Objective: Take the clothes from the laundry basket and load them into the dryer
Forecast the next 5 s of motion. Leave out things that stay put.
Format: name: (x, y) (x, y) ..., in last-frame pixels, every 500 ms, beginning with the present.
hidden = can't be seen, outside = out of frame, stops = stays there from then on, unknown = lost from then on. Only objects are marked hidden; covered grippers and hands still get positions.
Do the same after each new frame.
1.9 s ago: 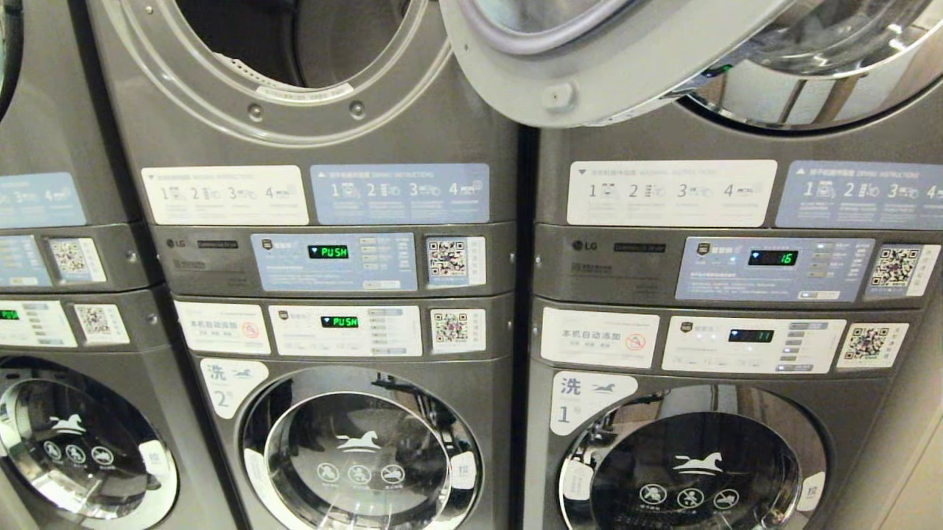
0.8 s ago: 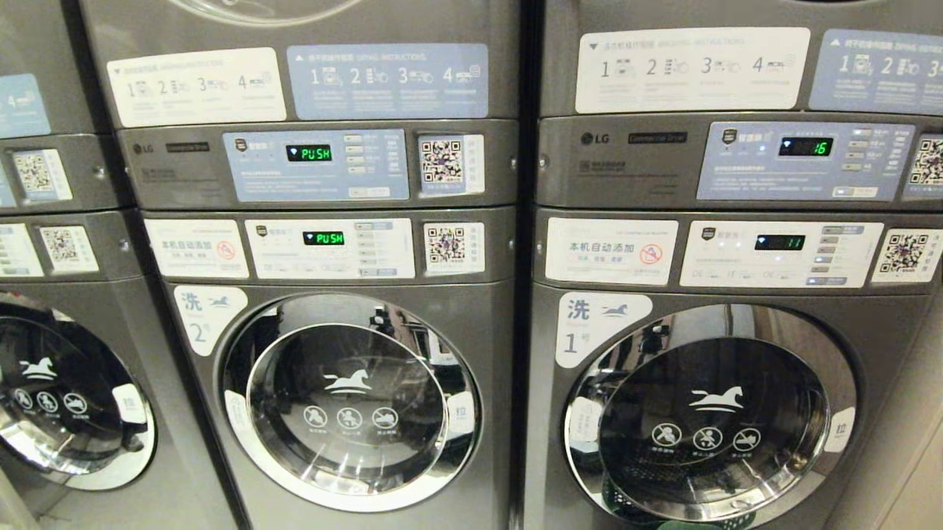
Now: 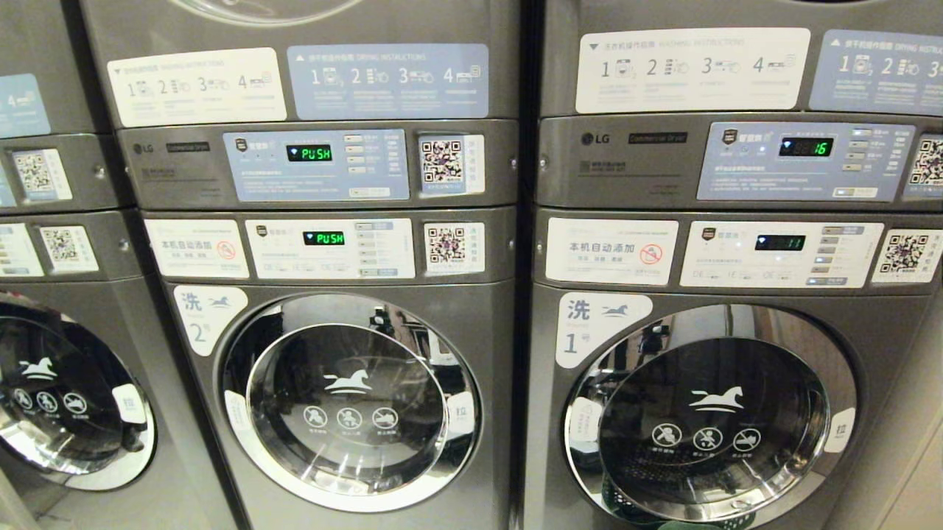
green perforated laundry basket: hidden hidden hidden hidden hidden (690, 526) (691, 524) (694, 519) (704, 513) (712, 505) (718, 500)

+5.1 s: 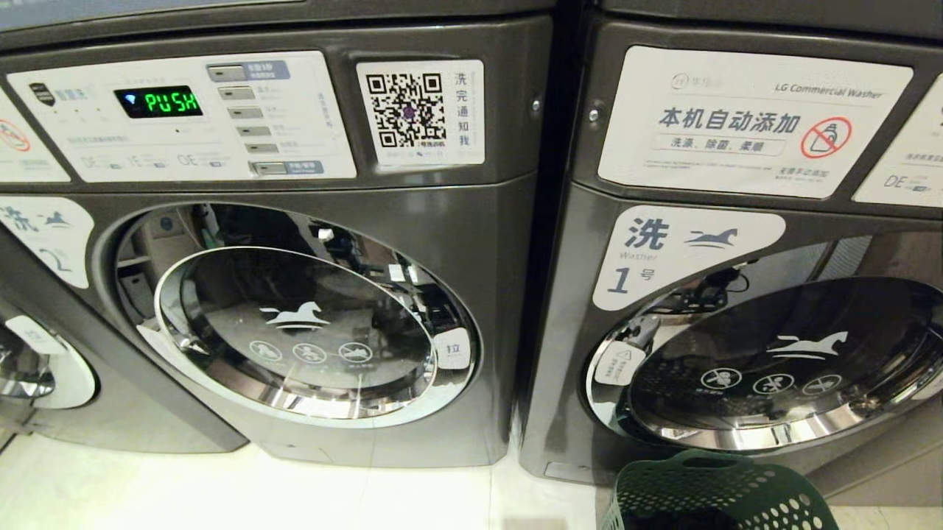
green perforated laundry basket: (719, 499) (725, 494) (733, 489) (744, 485) (754, 483) (759, 481) stops

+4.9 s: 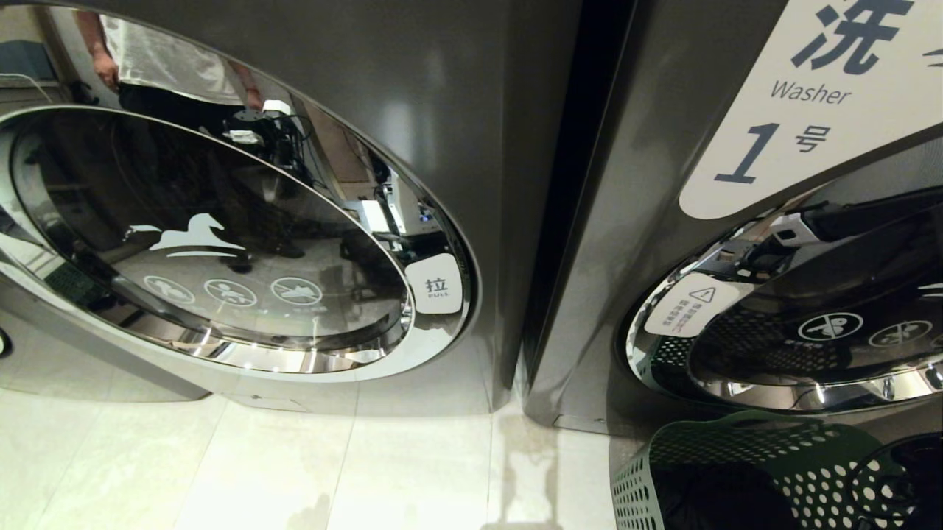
green perforated laundry basket: (763, 480) (763, 480) (763, 480) (763, 480) (763, 480) (763, 480) (774, 484) (796, 490) (807, 491) stops

